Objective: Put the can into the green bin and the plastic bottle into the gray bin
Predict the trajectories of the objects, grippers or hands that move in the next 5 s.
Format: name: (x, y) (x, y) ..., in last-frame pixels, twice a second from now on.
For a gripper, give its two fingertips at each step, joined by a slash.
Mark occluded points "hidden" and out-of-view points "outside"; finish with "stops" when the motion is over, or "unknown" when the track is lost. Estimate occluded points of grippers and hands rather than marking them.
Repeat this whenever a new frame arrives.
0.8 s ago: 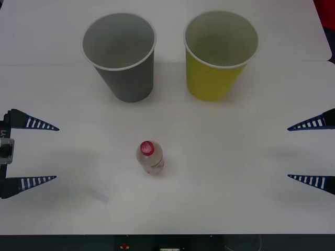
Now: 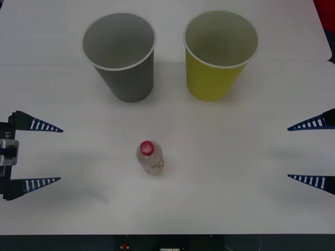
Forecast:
plastic bottle with red cap: (150, 157) (150, 157) (150, 157) (150, 157) (150, 157) (150, 157) (150, 157) (150, 155) (144, 154) (129, 150) (111, 136)
left gripper: (63, 131)/(61, 178) (81, 140)/(81, 183) (97, 142)/(99, 183) (115, 142)/(119, 180) (134, 141)/(139, 178) (153, 141)/(159, 177) (158, 142)/(164, 171) (158, 147)/(162, 167) (151, 148)/(155, 166) (135, 144)/(139, 163) (118, 132)/(124, 150)

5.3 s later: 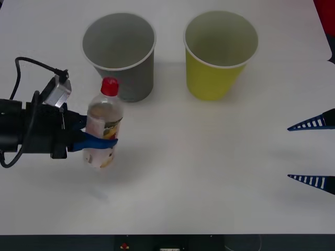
plastic bottle with red cap: (103, 125) (79, 89) (83, 63) (93, 38) (104, 14) (114, 29) (124, 50) (133, 70) stops
left gripper: (112, 124)/(118, 140) (92, 92)/(98, 105) (96, 64)/(101, 76) (105, 37)/(111, 49) (114, 10)/(120, 21) (107, 12)/(117, 25) (96, 20)/(111, 34) (86, 28)/(105, 45) (78, 60)/(89, 88) (70, 91)/(73, 131) (65, 115)/(64, 162)

